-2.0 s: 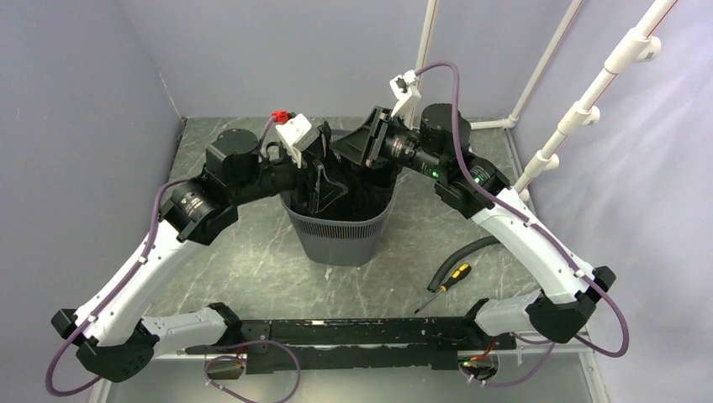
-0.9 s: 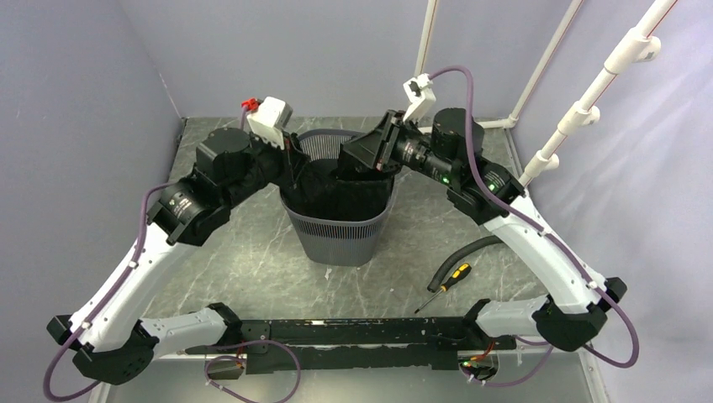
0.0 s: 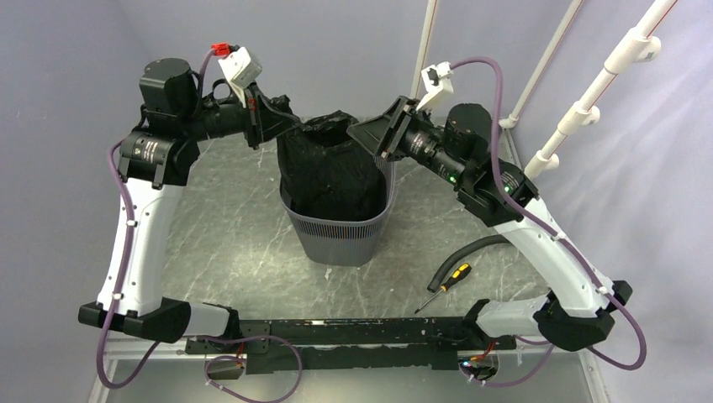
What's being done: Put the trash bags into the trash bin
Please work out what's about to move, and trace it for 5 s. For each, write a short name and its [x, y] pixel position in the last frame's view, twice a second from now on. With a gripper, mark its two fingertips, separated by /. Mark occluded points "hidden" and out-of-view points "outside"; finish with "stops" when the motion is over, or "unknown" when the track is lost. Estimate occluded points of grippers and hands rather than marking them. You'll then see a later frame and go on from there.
black trash bag: [329, 165] [332, 175] [332, 176] [332, 175] [342, 169] [337, 175] [336, 176] stops
robot's left gripper: [300, 120]/[300, 120] [303, 176]/[303, 176] [303, 184]/[303, 184] [301, 178]/[301, 179] [296, 147]/[307, 157] [287, 143]/[302, 162] [297, 145]/[303, 150] [302, 164]/[302, 164] [303, 165]/[303, 165] [303, 167]/[303, 167] [293, 130]/[305, 146]
robot's right gripper: [350, 127]/[358, 128] [337, 139]/[363, 124] [317, 152]/[336, 128] [329, 132]/[329, 132] [386, 136]/[386, 136] [373, 146]/[373, 146] [371, 165]/[371, 165] [350, 183]/[383, 175] [328, 172]/[359, 141] [334, 156]/[339, 148] [340, 155]/[340, 155]

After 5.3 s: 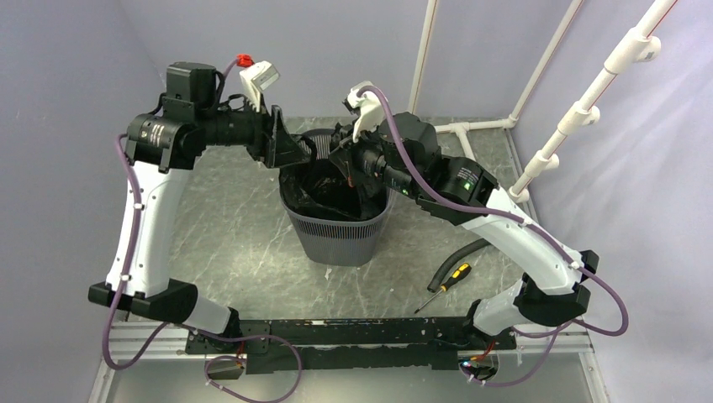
robot's left gripper: [297, 144]/[310, 157] [308, 152]/[313, 157] [294, 106]/[294, 106] [281, 138]/[281, 138] [263, 151]/[263, 151] [267, 180]/[271, 180] [248, 156]/[277, 164] [263, 154]/[289, 175] [265, 163]/[282, 186] [271, 168]/[271, 168] [268, 142]/[268, 142]
robot's right gripper: [331, 155]/[331, 155] [325, 159]/[325, 159] [373, 119]/[373, 119] [384, 161]/[384, 161] [401, 166]/[401, 166] [372, 201]/[376, 200] [379, 180]/[408, 175] [361, 169]/[397, 152] [370, 174]/[396, 154] [386, 168]/[388, 167] [420, 164]/[420, 164]

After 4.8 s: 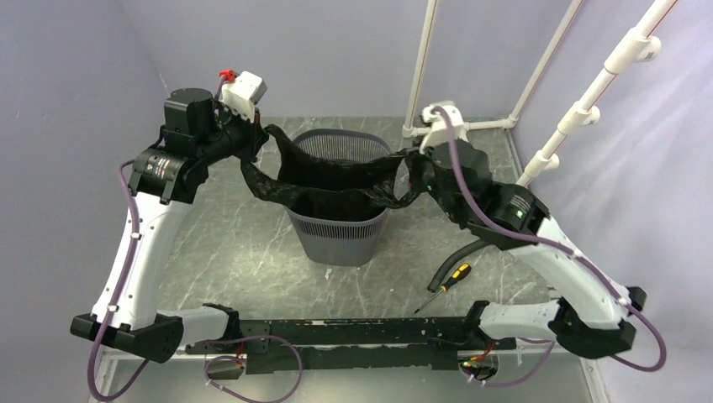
black trash bag: [331, 184] [334, 185] [335, 189] [335, 190] [335, 190] [335, 190] [337, 183] [339, 175] stops
robot's left gripper: [269, 136]/[269, 136] [269, 155]/[269, 155] [251, 142]/[280, 158] [263, 142]/[285, 172] [279, 147]/[288, 169] [282, 154]/[283, 159] [288, 145]/[288, 145] [288, 137]/[288, 137] [291, 126]/[291, 126] [289, 141]/[290, 141] [274, 138]/[285, 148]
robot's right gripper: [408, 157]/[408, 157] [413, 174]/[414, 174] [390, 167]/[422, 159] [385, 172]/[415, 149] [383, 169]/[399, 147] [387, 161]/[391, 156] [395, 144]/[395, 144] [396, 137]/[396, 137] [399, 134]/[399, 134] [394, 145]/[394, 145] [396, 151]/[414, 145]

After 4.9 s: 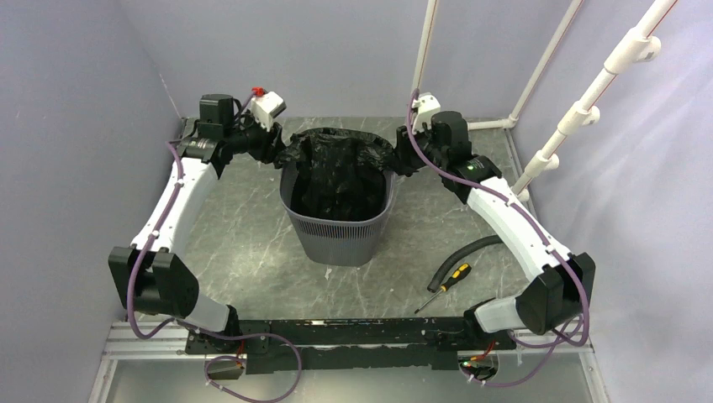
robot's left gripper: [276, 140]/[286, 148] [244, 128]/[272, 145] [226, 124]/[257, 140] [257, 126]/[278, 156] [275, 126]/[288, 157] [289, 134]/[298, 164] [292, 158]/[294, 163] [288, 179]/[288, 179] [283, 180]/[283, 180] [250, 162]/[277, 175] [239, 184]/[266, 181]
robot's right gripper: [395, 152]/[410, 147] [406, 140]/[438, 135] [408, 134]/[442, 125] [380, 154]/[398, 136] [378, 160]/[387, 148] [371, 180]/[373, 177] [370, 212]/[371, 210] [374, 216]/[376, 213] [373, 226]/[378, 216] [368, 230]/[375, 220] [360, 232]/[369, 221]

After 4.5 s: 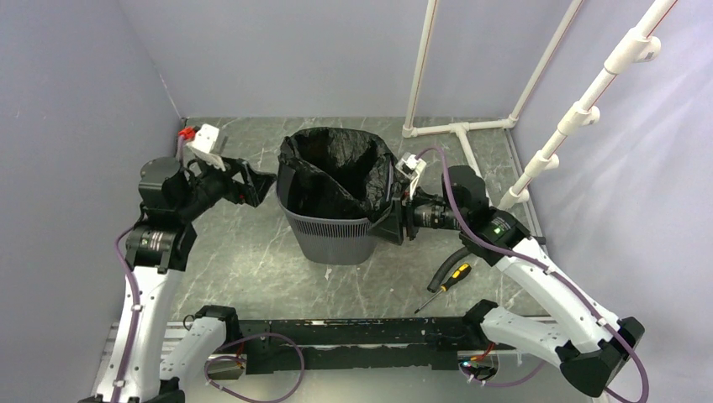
black trash bag: [336, 176] [336, 176] [336, 176] [336, 179] [339, 198] [339, 198] [337, 195] [340, 191] [341, 192] stops
grey slotted trash bin: [335, 197] [333, 197] [331, 197] [329, 199] [328, 212] [328, 213] [324, 206] [324, 201] [326, 201] [328, 204] [330, 205]
robot's left gripper: [247, 162]/[275, 174] [243, 186]/[269, 183] [267, 191]/[284, 185] [273, 183]/[283, 181] [275, 176]/[279, 176] [277, 169]/[279, 169] [278, 163]/[279, 163] [281, 156]/[283, 157] [282, 154]/[284, 155] [285, 157]/[286, 158] [288, 158]/[290, 159]
robot's right gripper: [367, 230]/[374, 221] [359, 232]/[368, 222] [345, 242]/[357, 230] [358, 248]/[370, 226] [394, 190]/[420, 188] [384, 209]/[397, 211] [375, 216]/[377, 216] [369, 222]/[370, 222] [367, 228]/[377, 231] [390, 218]/[408, 220] [374, 177]/[394, 179]

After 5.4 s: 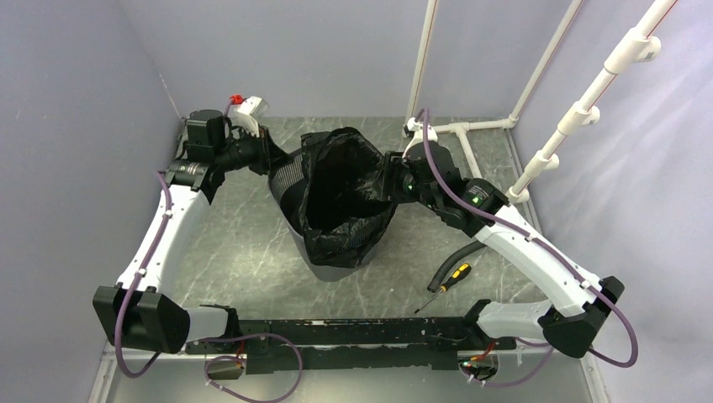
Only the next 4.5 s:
robot's left gripper: [291, 158]/[292, 159] [283, 155]/[297, 158] [262, 123]/[283, 130] [310, 146]/[328, 157] [302, 165]/[318, 177] [294, 167]/[298, 170] [267, 160]/[272, 162] [257, 158]/[280, 163] [265, 144]/[286, 156] [284, 146]/[301, 170]

